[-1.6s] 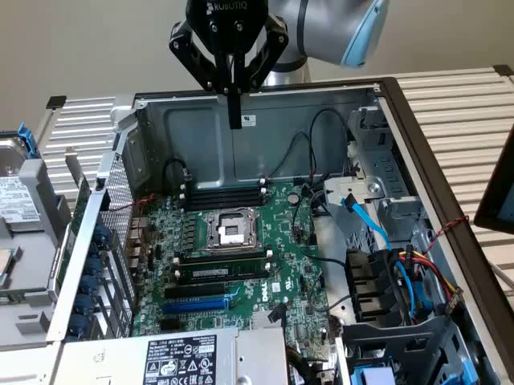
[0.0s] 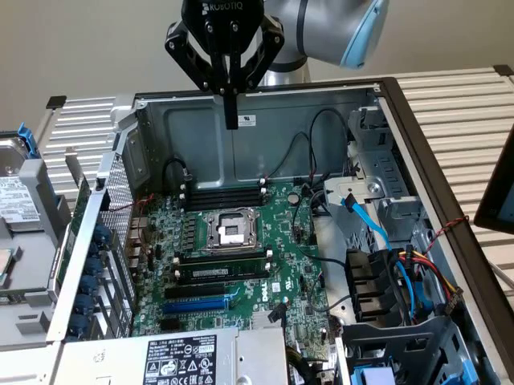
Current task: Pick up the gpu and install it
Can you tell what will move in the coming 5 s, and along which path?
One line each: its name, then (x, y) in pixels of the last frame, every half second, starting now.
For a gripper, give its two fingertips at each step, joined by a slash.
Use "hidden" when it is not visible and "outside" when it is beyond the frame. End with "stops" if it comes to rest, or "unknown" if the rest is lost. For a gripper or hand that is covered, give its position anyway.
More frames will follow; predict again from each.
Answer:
gripper: (255, 136)/(254, 136) (252, 136)/(252, 136) (236, 137)/(235, 137) (216, 139)/(215, 139) (200, 140)/(200, 140) (184, 142)/(183, 142) (167, 144)/(167, 144) (150, 145)/(150, 145) (135, 147)/(134, 147) (121, 149)/(121, 149) (113, 150)/(112, 150)

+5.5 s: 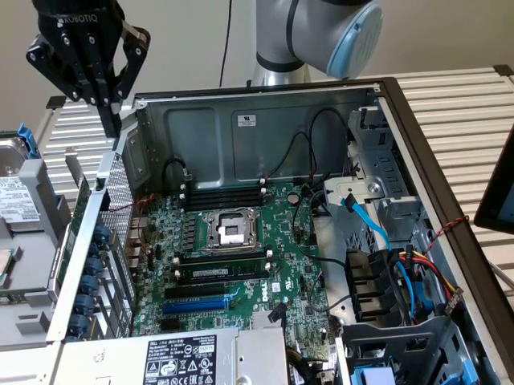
gripper: (109, 152)/(109, 152) (103, 153)/(103, 153) (101, 154)/(100, 154) (100, 154)/(99, 154) (100, 154)/(99, 154) (100, 154)/(99, 154) (97, 155)/(97, 155) (76, 157)/(75, 157) (55, 158)/(55, 159) (37, 160)/(36, 160) (27, 161)/(26, 161)

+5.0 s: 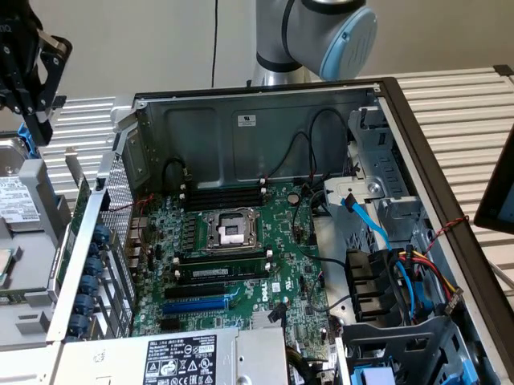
gripper: (27, 161)/(26, 161) (21, 162)/(21, 162) (11, 163)/(10, 163) outside outside outside outside outside outside outside outside

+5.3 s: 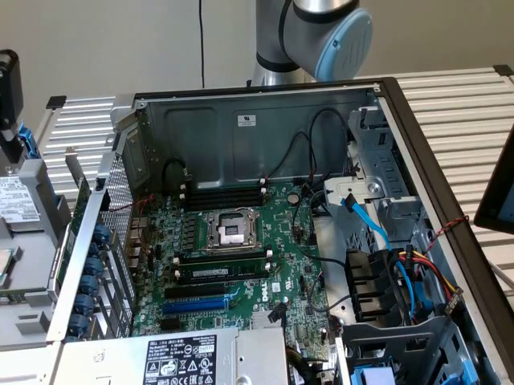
gripper: outside outside outside outside outside (2, 207)/outside (13, 215)/outside (17, 219)/outside (22, 225)/outside (26, 231)/outside (32, 235)/(3, 238)

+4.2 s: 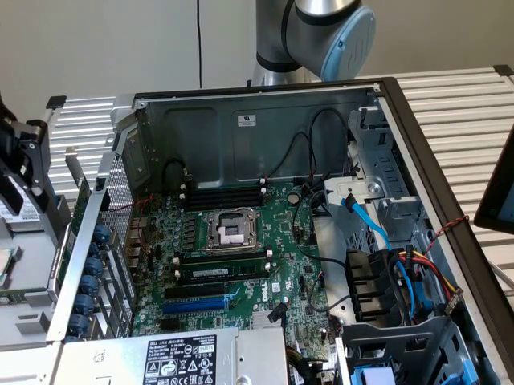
gripper: (23, 227)/outside (29, 233)/outside (34, 237)/(5, 239) (35, 242)/(7, 244) (39, 249)/(11, 250) (42, 255)/(14, 257) (45, 260)/(18, 261) (51, 261)/(23, 262) (54, 260)/(27, 262) stops

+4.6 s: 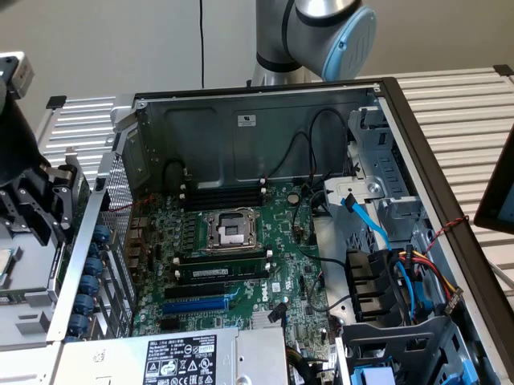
gripper: (55, 261)/(28, 263) (57, 260)/(30, 262) (60, 264)/(33, 266) (62, 268)/(35, 271) (64, 270)/(37, 272) (65, 271)/(38, 274) stops

